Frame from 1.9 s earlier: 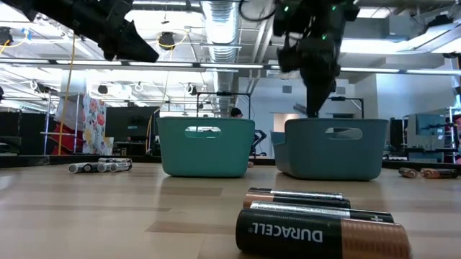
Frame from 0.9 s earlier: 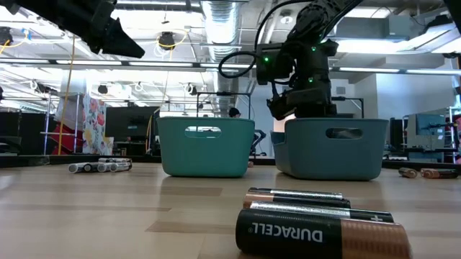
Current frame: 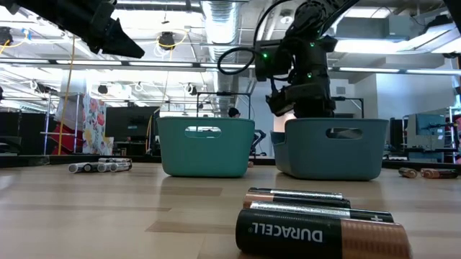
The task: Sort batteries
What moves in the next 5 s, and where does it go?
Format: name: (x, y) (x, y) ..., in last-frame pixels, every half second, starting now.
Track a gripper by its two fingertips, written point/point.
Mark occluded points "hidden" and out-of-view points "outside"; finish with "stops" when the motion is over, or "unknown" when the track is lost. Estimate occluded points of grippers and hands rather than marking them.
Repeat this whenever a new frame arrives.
robot's left gripper: (143, 56)/(145, 54) (143, 56)/(145, 54) (143, 56)/(145, 54) (144, 52)/(146, 50) (145, 54)/(148, 52) (150, 69)/(153, 68) (156, 65)/(161, 63) (137, 78)/(144, 76) (130, 89)/(140, 86) (127, 119)/(138, 117) (118, 143)/(132, 142)
robot's right gripper: (318, 156)/(320, 156) (318, 154)/(321, 156) (318, 141)/(322, 144) (306, 49)/(309, 56) (315, 44)/(316, 53) (316, 66)/(319, 73) (318, 75)/(322, 81) stops

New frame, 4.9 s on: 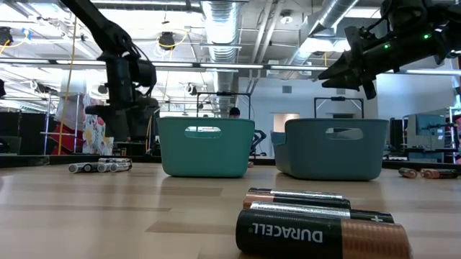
silver and black battery: (107, 161) (107, 161) (107, 161) (107, 161) (107, 161) (107, 161) (107, 161) (105, 158) (103, 141) (131, 109) (193, 86)
silver battery: (118, 161) (118, 161) (118, 161) (118, 161) (118, 161) (118, 161) (120, 161) (129, 161) (142, 162) (154, 161) (161, 161)
robot's left gripper: (118, 141)/(132, 139) (120, 141)/(129, 141) (114, 128)/(119, 129) (103, 146)/(105, 146) (100, 153)/(98, 153) (100, 160)/(98, 161) (97, 163)/(96, 164) (90, 158)/(89, 158) (94, 141)/(94, 141) (121, 110)/(122, 109) (192, 89)/(193, 88)

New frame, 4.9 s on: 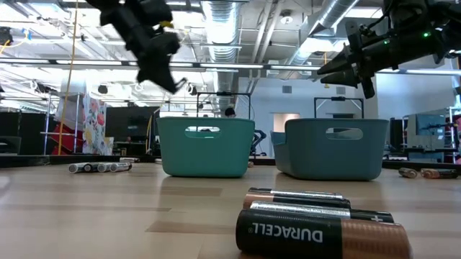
silver and black battery: (179, 85) (246, 90) (299, 95) hidden hidden hidden hidden hidden hidden hidden hidden
robot's left gripper: (178, 92)/(179, 91) (248, 87)/(249, 86) (301, 114)/(302, 113) (306, 157)/(307, 157) (307, 157)/(310, 157) (304, 142)/(308, 141) (267, 69)/(269, 65) (191, 64)/(193, 60) (134, 66)/(135, 61) (130, 71)/(129, 67) (131, 77)/(130, 73)
robot's right gripper: (317, 71)/(321, 79) (319, 79)/(323, 87) (320, 80)/(324, 88) (321, 81)/(325, 88) (321, 81)/(325, 88) (320, 80)/(325, 88) (322, 69)/(325, 78) (325, 60)/(328, 69) (325, 24)/(326, 34) (346, 62)/(351, 67) (419, 77)/(430, 79)

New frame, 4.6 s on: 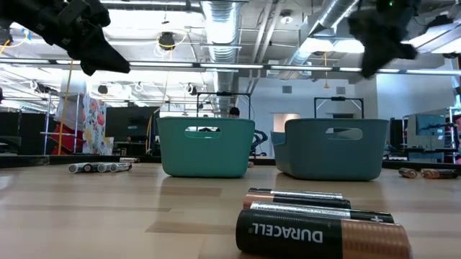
copper and black battery: hidden hidden hidden hidden hidden hidden hidden hidden hidden (336, 54) (258, 56)
robot's right gripper: (363, 76)/(369, 80) (436, 72)/(449, 74) outside outside outside outside outside outside outside (328, 48)/(328, 49) (244, 64)/(244, 64)

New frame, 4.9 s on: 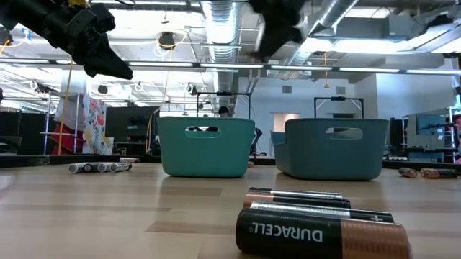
robot's left gripper: (132, 78)/(132, 75) (133, 77)/(132, 75) (132, 78)/(132, 75) (132, 78)/(132, 75) (132, 78)/(132, 75) (132, 78)/(132, 75) (132, 78)/(132, 75) (133, 76)/(132, 73) (156, 64)/(155, 60) (217, 53)/(216, 48) (288, 74)/(290, 69)
robot's right gripper: (259, 58)/(260, 58) (224, 118)/(224, 118) (224, 163)/(224, 163) (218, 164)/(221, 164) (215, 154)/(220, 155) (211, 84)/(216, 89) (241, 30)/(245, 35) (274, 35)/(278, 44) (346, 34)/(345, 48) (430, 42)/(419, 59) outside

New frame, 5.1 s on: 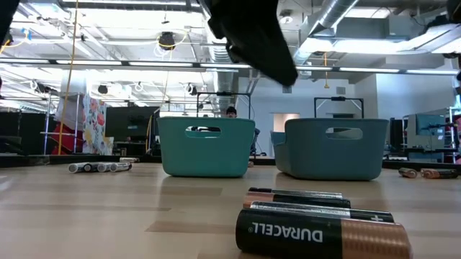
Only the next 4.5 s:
robot's left gripper: (290, 85)/(292, 80) (276, 110)/(278, 104) (282, 135)/(286, 131) (270, 160)/(272, 158) (278, 171)/(281, 172) (280, 171)/(283, 172) (285, 94)/(289, 84) (235, 93)/(229, 76) (270, 88)/(276, 53) outside

